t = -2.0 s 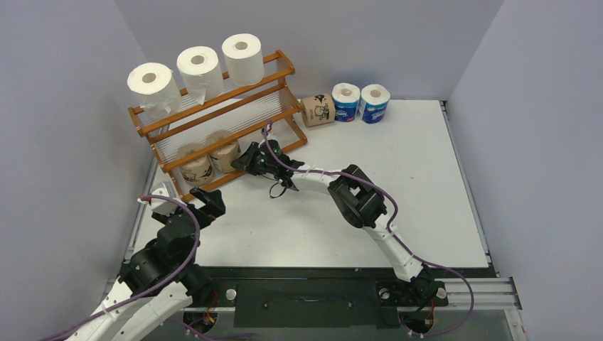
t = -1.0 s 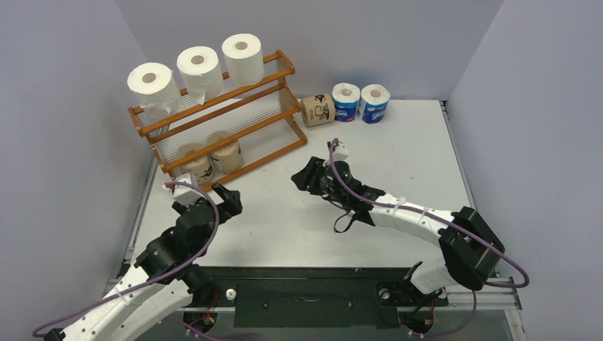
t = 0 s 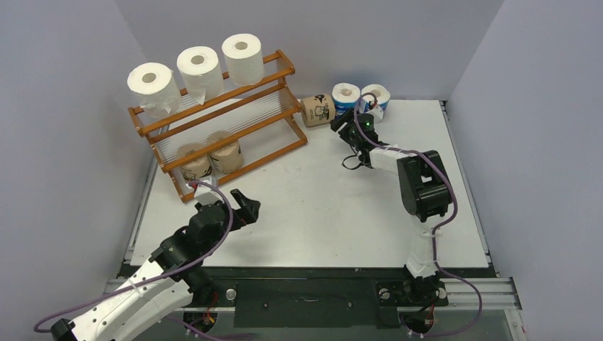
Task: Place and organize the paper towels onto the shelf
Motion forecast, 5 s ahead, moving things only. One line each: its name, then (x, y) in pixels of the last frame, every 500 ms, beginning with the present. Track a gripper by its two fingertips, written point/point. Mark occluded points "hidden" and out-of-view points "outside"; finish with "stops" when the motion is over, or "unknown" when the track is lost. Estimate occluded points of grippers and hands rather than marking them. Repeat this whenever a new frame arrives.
robot's right gripper: (333, 121)/(343, 129) (326, 105)/(335, 114) (328, 103)/(336, 112) (324, 103)/(331, 110) (322, 111)/(331, 118) (327, 97)/(336, 105) (317, 101)/(326, 108) (315, 111)/(324, 119) (323, 107)/(331, 116) (320, 90)/(328, 98) (318, 99)/(328, 108)

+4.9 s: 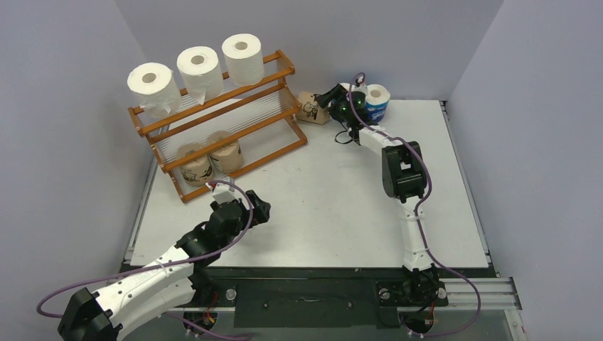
robot's right gripper: (318, 97)/(327, 106) (314, 100)/(323, 109) (307, 102)/(314, 110) (312, 107)/(316, 111) (324, 105)/(327, 109) (330, 109)/(337, 115) (317, 102)/(333, 109) (317, 111)/(332, 117) (315, 105)/(330, 112) (316, 109)/(327, 115) (316, 108)/(324, 113)

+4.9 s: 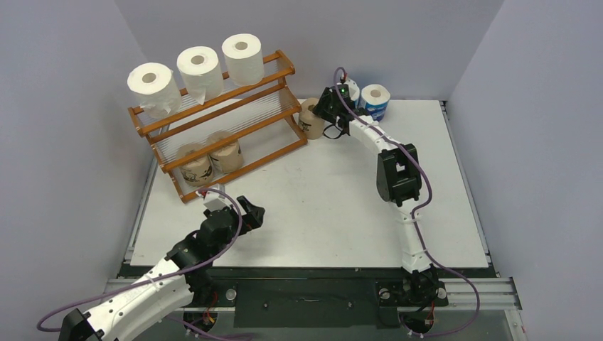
brown wrapped paper roll: (312, 119) (315, 122) (325, 132) (324, 151) (303, 176) (296, 192) stops
robot's left gripper: (243, 217)/(264, 210) (243, 217)/(264, 210) (242, 213)/(263, 207) (239, 214)/(259, 207) (235, 216)/(255, 209) (235, 214)/(256, 206) (240, 205)/(264, 199) (279, 180)/(303, 185) (297, 182)/(316, 190) (303, 186)/(320, 195) (305, 191)/(316, 196)
robot's right gripper: (315, 108)/(324, 113) (318, 109)/(323, 112) (333, 123)/(339, 126) (335, 144)/(341, 146) (305, 167)/(311, 167) (297, 183)/(303, 181) (295, 174)/(312, 170) (344, 186)/(361, 188) (348, 195)/(364, 196) stops

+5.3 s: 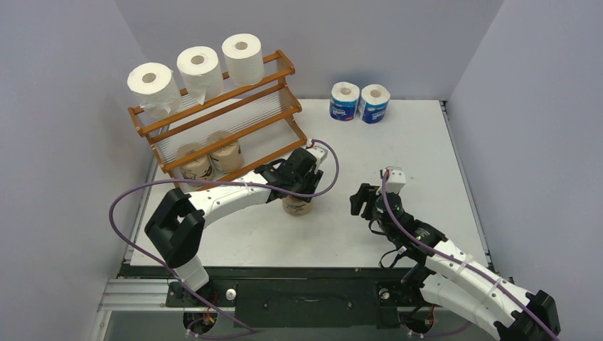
brown wrapped paper roll: (297, 193) (293, 189) (283, 178) (273, 166) (264, 156) (262, 153) (260, 151) (258, 149) (258, 149) hidden (254, 150)
robot's left gripper: (306, 191)/(313, 195) (301, 186)/(307, 189) (281, 162)/(288, 164) (274, 147)/(280, 148) (269, 149)/(275, 150) (266, 144)/(272, 145) (264, 142)/(269, 142) (260, 139)/(271, 140) (259, 137)/(276, 138) (273, 145)/(282, 146) (273, 163)/(273, 163)

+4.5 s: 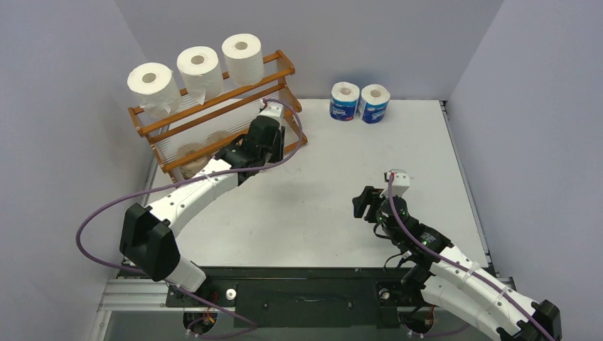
robot's left gripper: (275, 148)/(281, 149) (272, 163)/(272, 163) (263, 163)/(263, 163) (261, 158)/(261, 158) (258, 157)/(258, 157) (259, 155)/(259, 155) (259, 155)/(259, 155) (264, 156)/(274, 155) (272, 167)/(293, 168) (257, 176)/(284, 177) (258, 205)/(283, 204)
robot's right gripper: (355, 198)/(370, 200) (355, 200)/(370, 201) (356, 199)/(371, 200) (356, 199)/(371, 200) (356, 199)/(371, 200) (357, 199)/(371, 200) (357, 198)/(372, 200) (357, 198)/(371, 200) (356, 198)/(373, 200) (369, 178)/(389, 188) (383, 135)/(397, 150)

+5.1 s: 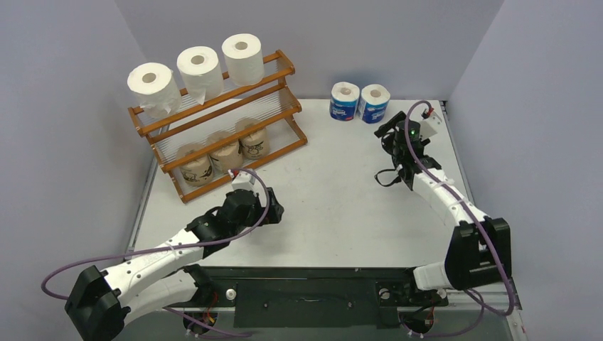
blue and white wrapped paper roll: (374, 104) (374, 104) (373, 104) (373, 104) (373, 104) (367, 113) (354, 130) (335, 160) (327, 182) stops
robot's left gripper: (260, 211)/(284, 209) (259, 217)/(282, 214) (259, 218)/(283, 215) (261, 215)/(285, 212) (262, 215)/(286, 213) (264, 215)/(288, 213) (264, 211)/(287, 209) (263, 212)/(285, 210) (269, 210)/(292, 208) (283, 193)/(304, 189) (292, 187)/(311, 182)
robot's right gripper: (384, 127)/(397, 141) (390, 97)/(400, 112) (382, 93)/(393, 107) (379, 93)/(388, 106) (378, 96)/(386, 106) (375, 104)/(382, 113) (358, 124)/(364, 132) (342, 156)/(350, 162) (337, 179)/(350, 185) (334, 179)/(350, 182) (340, 181)/(357, 186)

